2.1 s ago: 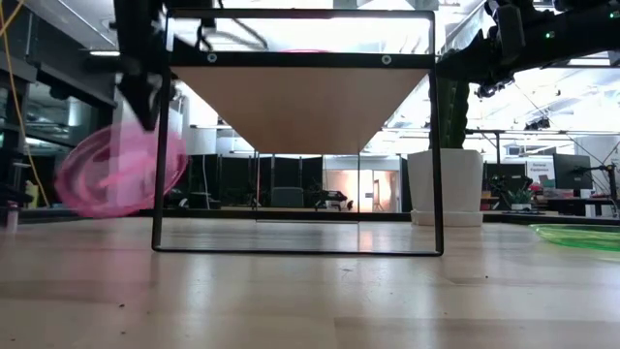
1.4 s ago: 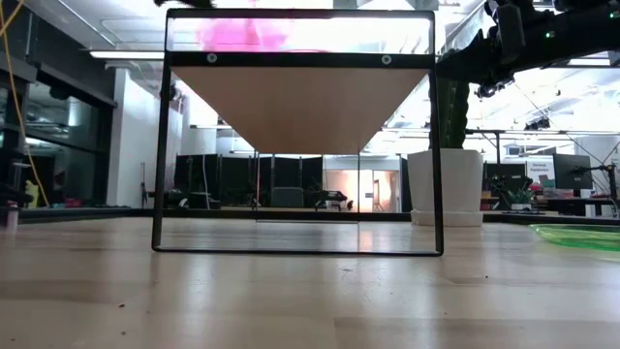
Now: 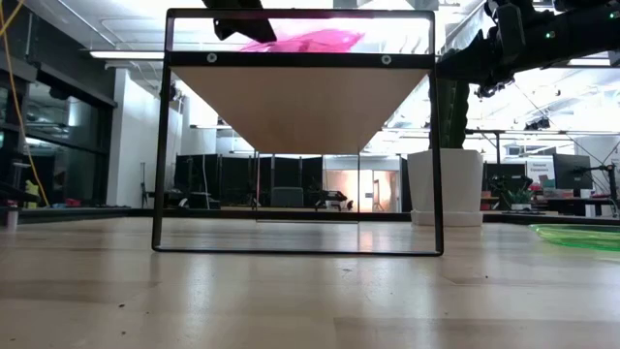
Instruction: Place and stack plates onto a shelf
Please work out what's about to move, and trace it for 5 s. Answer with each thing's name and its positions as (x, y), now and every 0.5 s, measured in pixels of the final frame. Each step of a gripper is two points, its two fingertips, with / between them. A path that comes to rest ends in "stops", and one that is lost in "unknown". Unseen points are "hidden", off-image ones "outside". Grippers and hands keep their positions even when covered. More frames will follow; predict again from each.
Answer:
green translucent plate: (586, 237) (586, 237) (586, 237) (586, 237) (586, 237) (586, 237) (588, 237) (581, 238) (567, 239) (553, 240) (550, 240)
robot's left gripper: (271, 44)/(271, 43) (272, 49)/(273, 43) (265, 47)/(268, 40) (251, 31)/(250, 21) (248, 42)/(246, 34) (247, 46)/(246, 38) stops
robot's right gripper: (429, 73)/(429, 73) (429, 73)/(429, 73) (430, 79)/(430, 79) (429, 74)/(429, 74) (506, 158)/(512, 167) (569, 227)/(580, 228) (576, 228)/(582, 230) (585, 236)/(585, 236) (554, 194)/(554, 194) (538, 177)/(538, 177) (507, 178)/(510, 191)

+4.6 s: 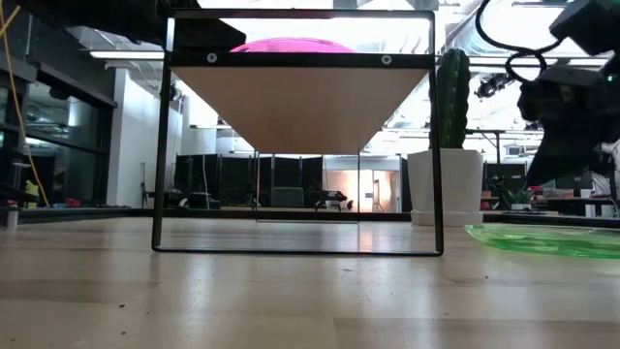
green translucent plate: (550, 240) (550, 240) (550, 240) (550, 240) (539, 240) (522, 241) (521, 241) (519, 241) (517, 241) (514, 240) (512, 231)
robot's right gripper: (529, 181)/(530, 182) (508, 184)/(513, 196) (508, 212)/(516, 221) (507, 228)/(514, 236) (514, 238)/(515, 239) (506, 201)/(506, 201) (506, 196)/(506, 196) (509, 205)/(516, 217) (499, 219)/(509, 234) (482, 236)/(493, 245) (522, 229)/(522, 229)

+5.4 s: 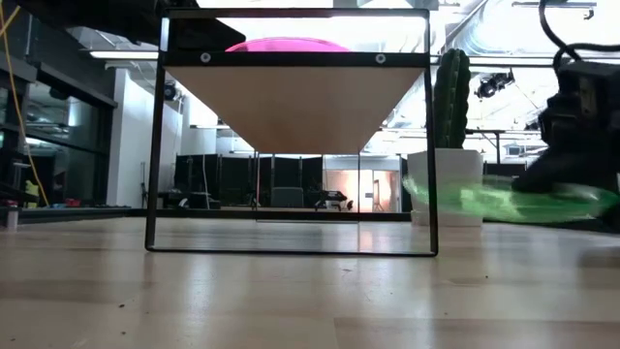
green translucent plate: (510, 200) (465, 167) (442, 161) (435, 110) hidden hidden hidden hidden hidden hidden hidden
robot's left gripper: (247, 48)/(245, 41) (247, 48)/(245, 41) (247, 49)/(245, 41) (247, 46)/(245, 39) (250, 31)/(248, 23) (250, 33)/(248, 26) stops
robot's right gripper: (512, 187)/(512, 187) (489, 161)/(489, 161) (479, 152)/(479, 152) (477, 105)/(477, 105) (414, 54)/(414, 54) (364, 91)/(364, 91) (351, 107)/(351, 107) (348, 110)/(348, 110) (344, 119)/(346, 121) (342, 104)/(354, 116) (360, 114)/(369, 120)

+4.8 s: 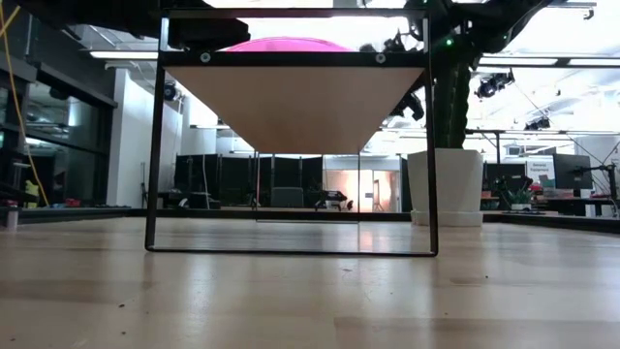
robot's left gripper: (249, 36)/(248, 29) (250, 27)/(249, 21) (250, 30)/(249, 22) (250, 33)/(248, 26) (250, 34)/(248, 27) (248, 45)/(246, 37) (249, 39)/(247, 31) (248, 40)/(246, 30) (102, 17)/outside outside outside
robot's right gripper: (351, 103)/(364, 115) (346, 101)/(347, 102) (318, 120)/(318, 120) (316, 128)/(316, 128) (314, 122)/(314, 122) (356, 104)/(356, 104) (391, 24)/(391, 24) (394, 26)/(394, 26) (394, 30)/(394, 30) (393, 35)/(393, 35) (393, 43)/(393, 43)

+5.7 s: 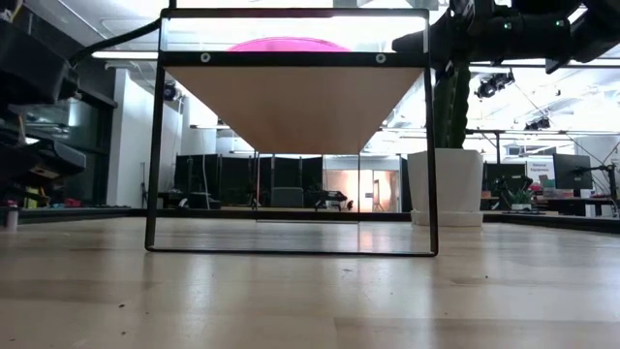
pink translucent plate: hidden hidden hidden (5, 12) hidden (291, 45) (287, 43) (293, 47) (283, 47) stops
robot's left gripper: outside outside outside outside outside (259, 41)/(259, 41) (266, 45)/(266, 45) (269, 54)/(269, 54) (269, 52)/(269, 51) (270, 59)/(272, 48) (264, 31)/(265, 21)
robot's right gripper: (393, 46)/(393, 46) (393, 46)/(393, 46) (393, 46)/(393, 46) (393, 51)/(393, 51) (393, 52)/(393, 52) (393, 53)/(393, 53) (394, 56)/(394, 56) stops

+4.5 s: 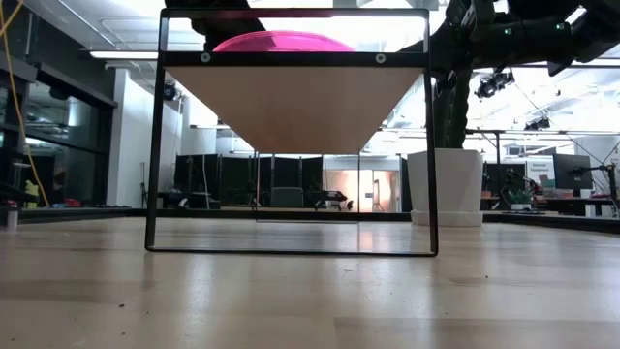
robot's left gripper: (270, 59)/(272, 48) (264, 31)/(265, 21) (234, 58)/(232, 48) stops
robot's right gripper: (394, 59)/(394, 59) (394, 61)/(394, 61) (393, 60)/(393, 60) (393, 65)/(393, 65) (389, 45)/(389, 49) (517, 111)/(516, 132) outside outside outside outside outside

